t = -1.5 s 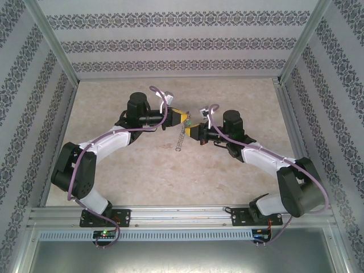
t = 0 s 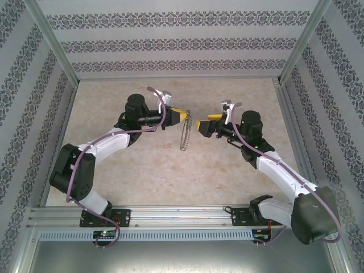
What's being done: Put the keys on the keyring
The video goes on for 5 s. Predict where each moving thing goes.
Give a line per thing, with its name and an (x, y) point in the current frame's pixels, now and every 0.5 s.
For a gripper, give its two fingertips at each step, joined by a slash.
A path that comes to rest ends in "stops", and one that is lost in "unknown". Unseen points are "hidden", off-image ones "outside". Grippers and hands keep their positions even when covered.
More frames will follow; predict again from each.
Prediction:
robot's left gripper: (186, 115)/(186, 115) (185, 114)/(185, 115) (185, 113)/(185, 113) (184, 111)/(184, 111) (184, 111)/(184, 111) (184, 111)/(184, 111) (184, 110)/(184, 110) (184, 110)/(184, 110) (184, 110)/(184, 110) (182, 110)/(185, 113) (178, 106)/(182, 110)
robot's right gripper: (197, 122)/(207, 117) (214, 109)/(230, 112) (209, 110)/(218, 112) (195, 109)/(197, 110) (190, 111)/(191, 111) (188, 113)/(189, 113) (186, 111)/(187, 111) (186, 111)/(186, 111) (186, 111)/(186, 111) (185, 114)/(185, 114) (189, 114)/(189, 114)

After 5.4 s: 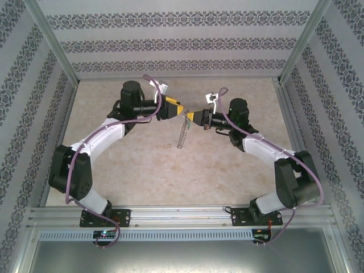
robot's left gripper: (180, 104)/(183, 108) (182, 111)/(183, 114) (184, 115)/(186, 117) (186, 116)/(187, 117) (187, 117)/(187, 117) (186, 115)/(186, 115) stops
robot's right gripper: (188, 115)/(188, 115) (188, 115)/(188, 115) (188, 116)/(188, 116) (188, 116)/(188, 116) (194, 114)/(196, 113) (196, 122)/(201, 121) (188, 125)/(194, 123) (185, 123)/(190, 121) (186, 124)/(188, 123) (186, 125)/(187, 125) (182, 127)/(183, 127)

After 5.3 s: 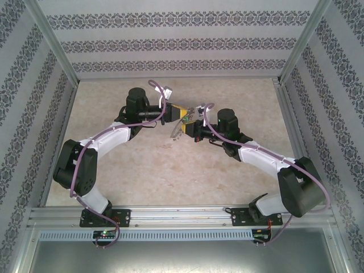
robot's left gripper: (186, 112)/(186, 112) (185, 112)/(185, 112) (185, 112)/(185, 112) (185, 111)/(185, 111) (184, 112)/(184, 112) (183, 108)/(183, 108) (183, 108)/(183, 108) (183, 109)/(183, 109) (183, 109)/(183, 109) (182, 108)/(183, 108) (180, 105)/(182, 106)
robot's right gripper: (182, 127)/(182, 126) (181, 126)/(182, 126) (179, 125)/(180, 125) (192, 124)/(196, 123) (197, 117)/(200, 116) (192, 108)/(194, 108) (186, 107)/(188, 107) stops

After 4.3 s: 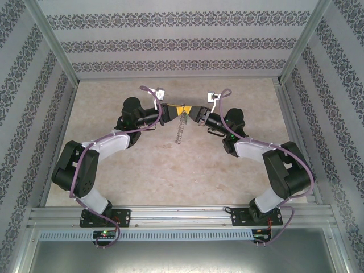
robot's left gripper: (183, 108)/(183, 109) (182, 108)/(183, 109) (177, 98)/(180, 101) (180, 101)/(181, 102) (181, 108)/(182, 109) (183, 110)/(184, 111) (184, 111)/(185, 112) (186, 111)/(187, 112) (187, 110)/(187, 110) (186, 108)/(186, 108) (185, 105)/(185, 105)
robot's right gripper: (185, 108)/(185, 108) (185, 108)/(185, 108) (189, 105)/(189, 105) (189, 107)/(189, 106) (188, 108)/(188, 107) (187, 109)/(187, 109) (187, 109)/(187, 109) (187, 109)/(187, 109) (187, 108)/(188, 108) (200, 106)/(203, 105) (192, 117)/(197, 115)

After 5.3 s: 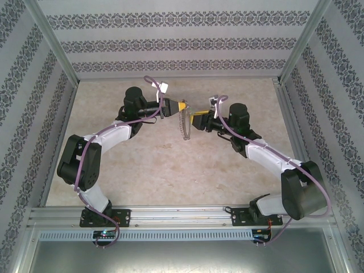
robot's left gripper: (185, 105)/(185, 105) (186, 106)/(186, 106) (186, 105)/(186, 105) (186, 105)/(186, 105) (186, 105)/(186, 105) (185, 106)/(185, 106) (185, 105)/(185, 105) (184, 103)/(184, 103) (182, 103)/(182, 103) (180, 100)/(180, 100) (180, 100)/(180, 100)
robot's right gripper: (190, 117)/(195, 115) (186, 115)/(190, 113) (188, 115)/(188, 115) (187, 118)/(187, 118) (185, 121)/(185, 121) (183, 121)/(183, 121) (182, 120)/(183, 119) (194, 118)/(197, 116) (196, 104)/(199, 103) (187, 98)/(189, 98) (185, 98)/(187, 98)

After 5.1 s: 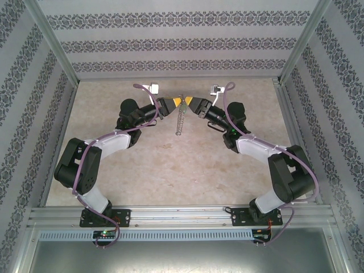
large metal keyring with small rings: (181, 115) (180, 116) (180, 116) (180, 116) (180, 115) (180, 116) (180, 117) (184, 115) (184, 119) (184, 124) (184, 122)
robot's left gripper: (180, 100)/(180, 100) (180, 100)/(180, 100) (180, 99)/(180, 99) (180, 99)/(180, 99) (180, 99)/(180, 99) (180, 99)/(180, 99) (179, 99)/(179, 99) (174, 98)/(176, 99) (177, 96)/(180, 98) (179, 105)/(182, 106) (181, 107)/(183, 108)
robot's right gripper: (186, 98)/(188, 99) (185, 99)/(187, 99) (182, 99)/(184, 99) (183, 98)/(185, 99) (185, 99)/(186, 99) (181, 99)/(182, 99) (182, 98)/(182, 98) (187, 100)/(188, 100) (188, 105)/(188, 105) (187, 108)/(187, 108) (185, 108)/(185, 108)

